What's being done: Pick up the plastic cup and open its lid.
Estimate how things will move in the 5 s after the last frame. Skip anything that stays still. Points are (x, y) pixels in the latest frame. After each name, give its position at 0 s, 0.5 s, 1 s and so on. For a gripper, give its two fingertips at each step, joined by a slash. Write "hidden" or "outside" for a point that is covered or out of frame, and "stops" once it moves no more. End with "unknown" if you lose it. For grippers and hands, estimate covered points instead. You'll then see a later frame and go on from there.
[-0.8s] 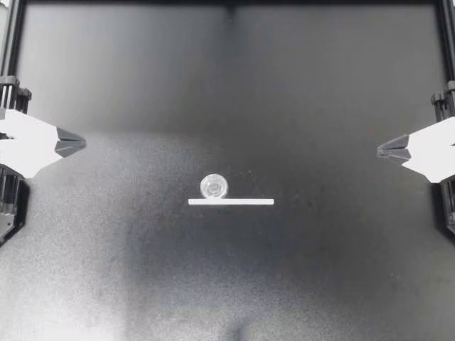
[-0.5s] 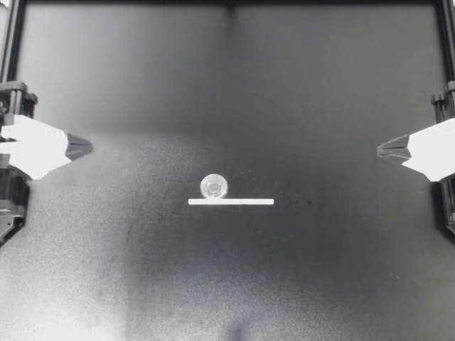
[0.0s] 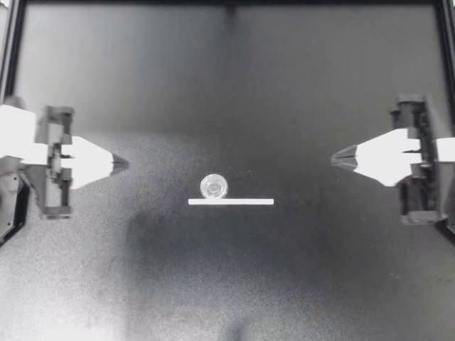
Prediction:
robot's left gripper: (129, 166)/(129, 166) (151, 164)/(151, 189) (176, 159)/(178, 199) (191, 163)/(193, 202) (200, 167)/(201, 205) (209, 170)/(210, 207) (213, 171)/(214, 207) (216, 171)/(217, 207) (220, 171)/(221, 207) (223, 174)/(225, 205) (223, 179)/(224, 201)
robot's right gripper: (344, 156)/(344, 156) (317, 156)/(317, 156) (272, 157)/(272, 157) (237, 165)/(237, 165) (227, 169)/(227, 169) (221, 172)/(221, 172) (219, 175)/(219, 175) (228, 181)/(228, 181) (229, 182)/(229, 182) (228, 185)/(228, 185) (236, 180)/(236, 180)

